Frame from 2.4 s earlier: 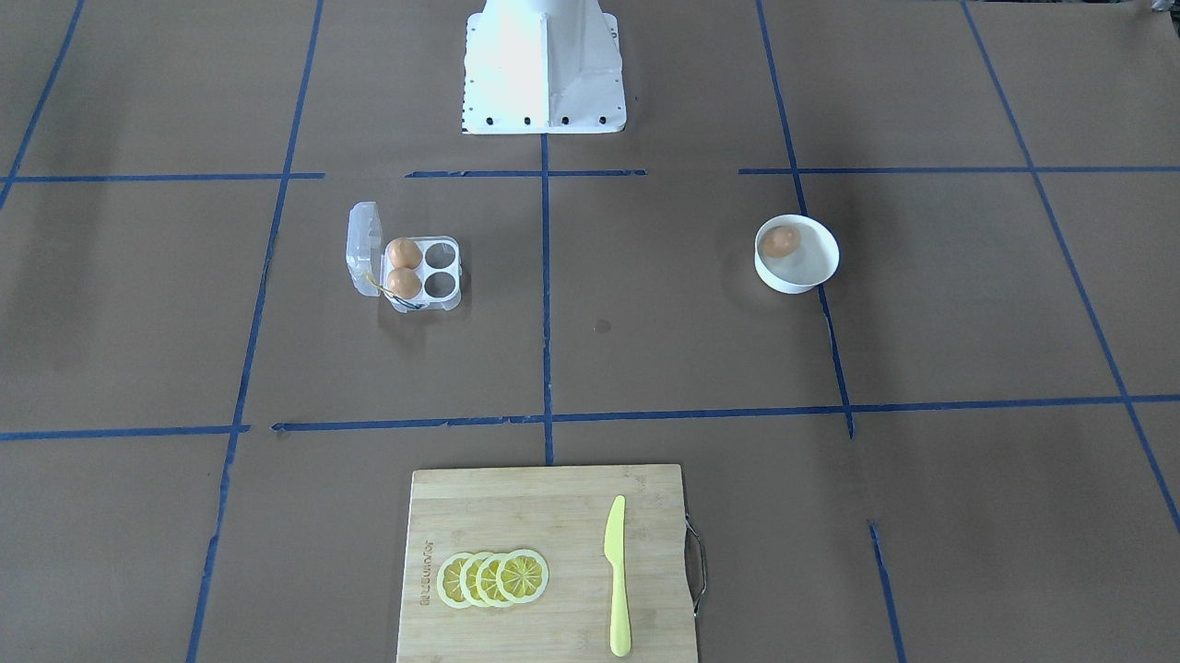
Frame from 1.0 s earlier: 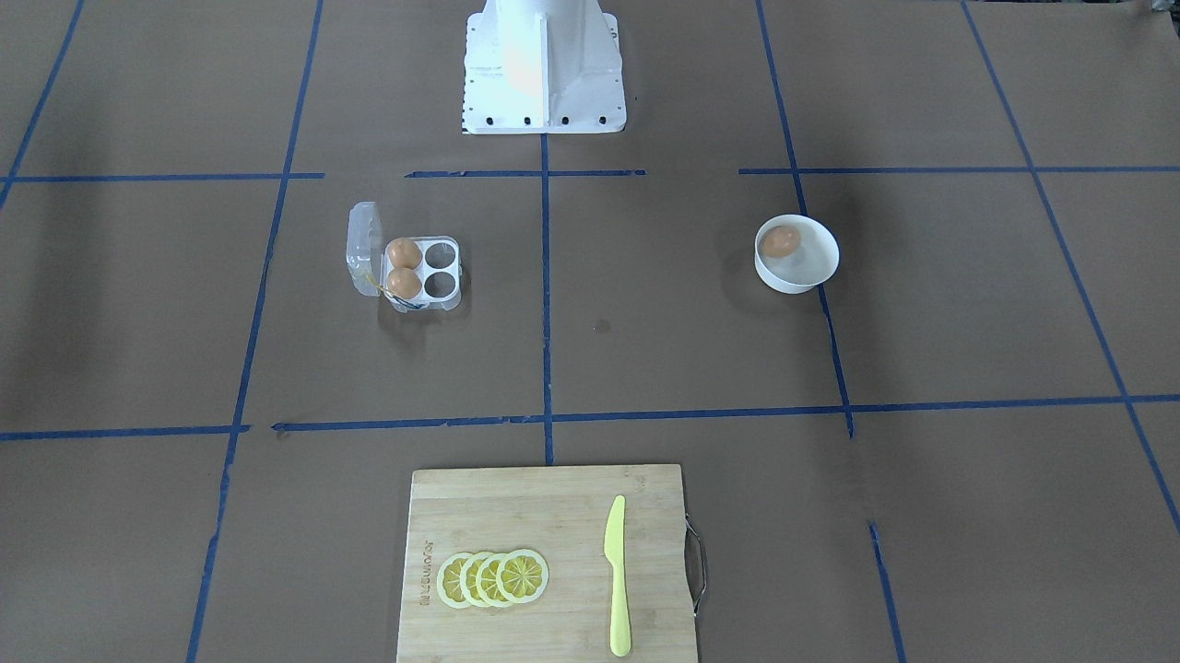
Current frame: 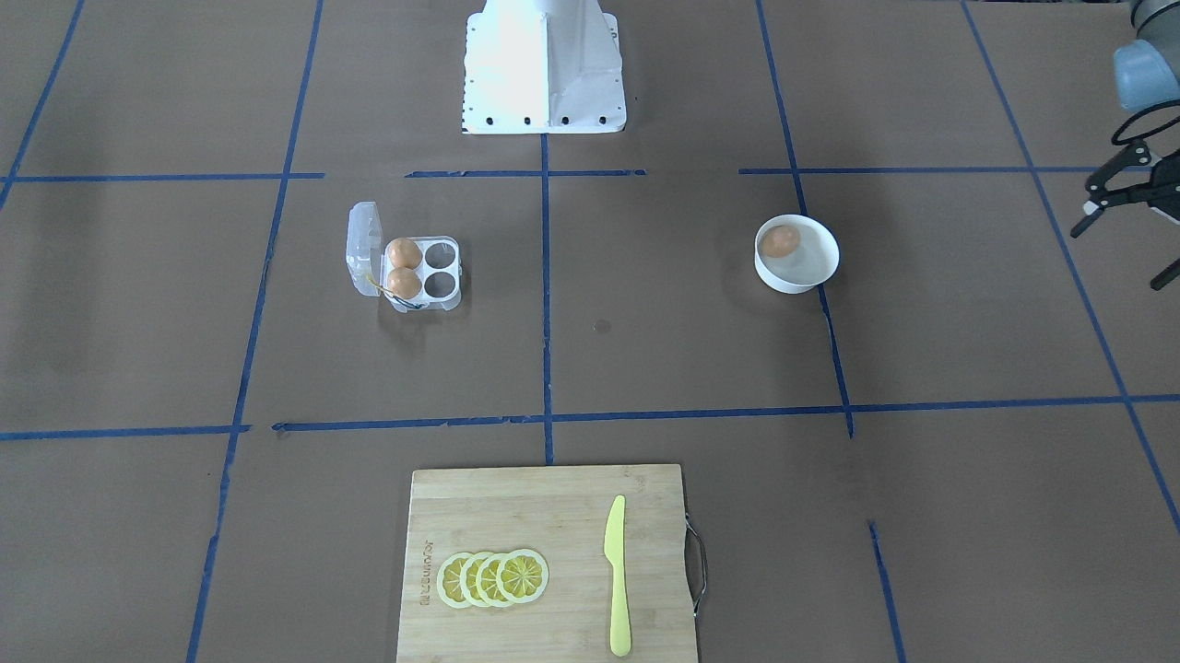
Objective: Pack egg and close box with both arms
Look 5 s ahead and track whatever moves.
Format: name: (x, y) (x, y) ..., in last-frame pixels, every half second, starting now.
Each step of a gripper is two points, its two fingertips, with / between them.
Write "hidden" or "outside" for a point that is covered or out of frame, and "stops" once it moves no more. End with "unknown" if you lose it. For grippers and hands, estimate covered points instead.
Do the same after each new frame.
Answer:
brown egg: (782, 241) (782, 241) (782, 241) (782, 241) (784, 241) (788, 241) (795, 243) (795, 243) (795, 243) (759, 235) (662, 222)
robot's left gripper: (1152, 290)/(1078, 242) (957, 278)/(901, 237) (851, 270)/(811, 238) (807, 276)/(774, 250) (798, 270)/(768, 245) (796, 264)/(767, 239) (796, 265)/(769, 241) (798, 267)/(771, 243) (794, 265)/(771, 245) (765, 259)/(742, 234) (679, 245)/(659, 213)

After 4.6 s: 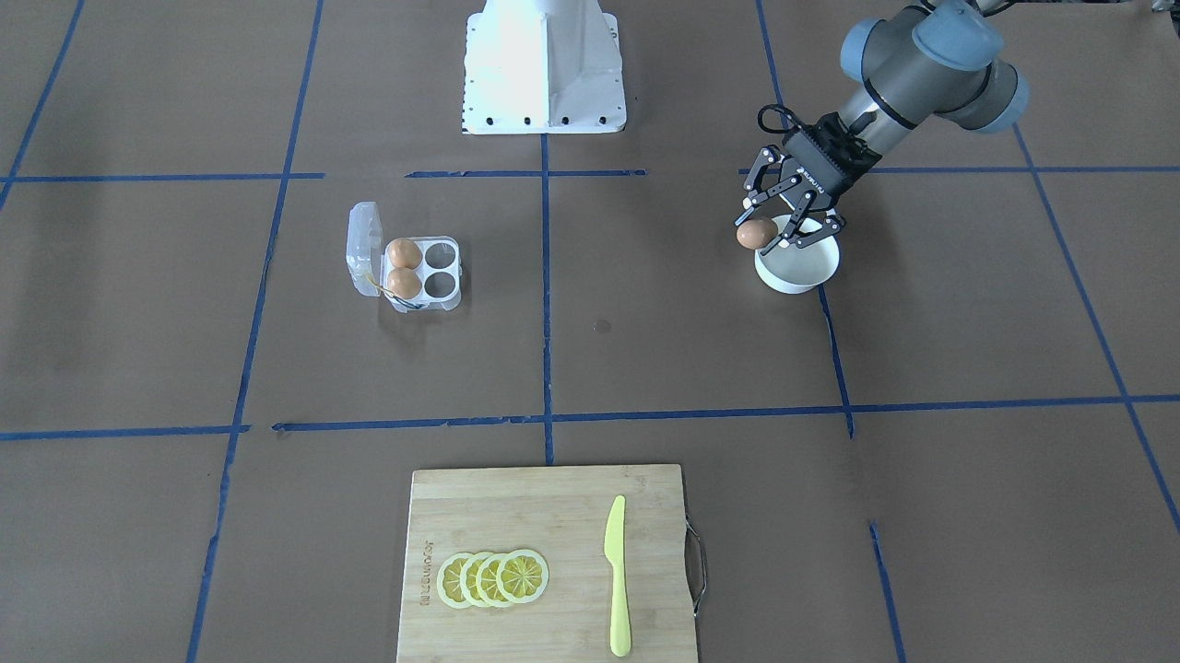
brown egg: (754, 234) (647, 220) (546, 215) (451, 217) (435, 227) (432, 239) (430, 250) (434, 252) stops
robot's left gripper: (758, 257)/(735, 231) (662, 244)/(641, 211) (523, 235)/(507, 201) (436, 240)/(419, 209) (419, 260)/(400, 232) (411, 265)/(393, 237) (415, 268)/(395, 237) (421, 271)/(395, 232) (462, 289)/(424, 234) (612, 327)/(561, 276) (924, 376)/(841, 333)

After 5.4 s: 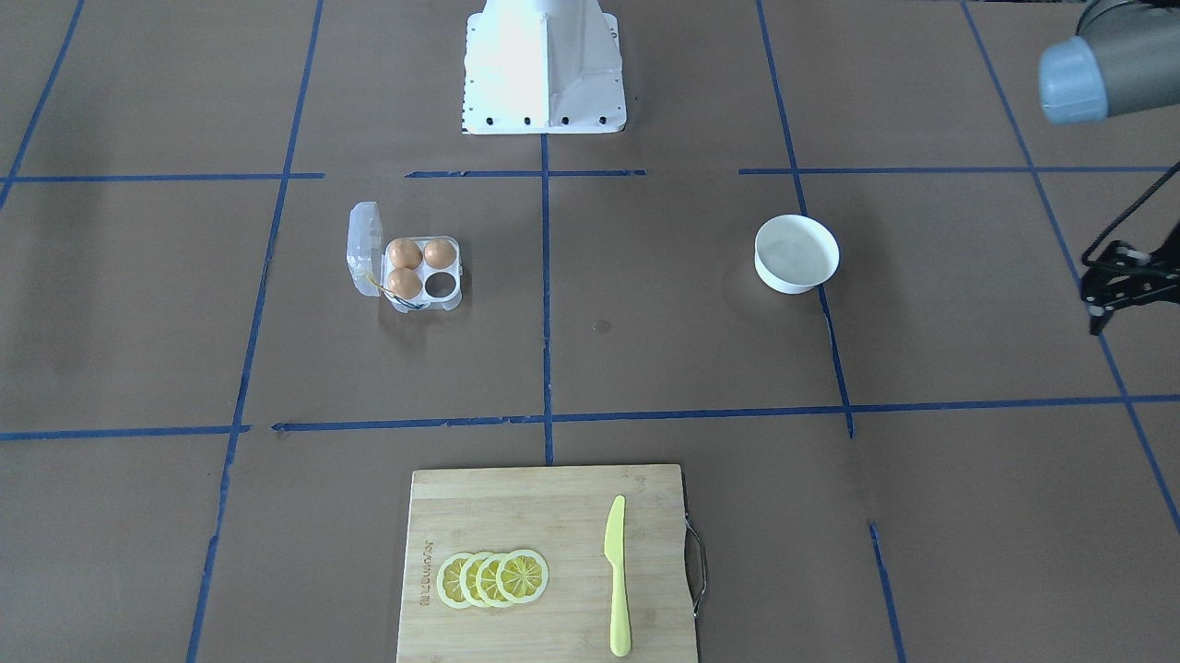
robot's left gripper: outside/(1090, 335) outside outside outside outside outside outside stops
robot's right gripper: outside outside outside (182, 278)/(181, 278) (348, 262)/(348, 262) (363, 269)/(363, 269) (245, 304)/(243, 305) (107, 318)/(65, 322) outside outside outside

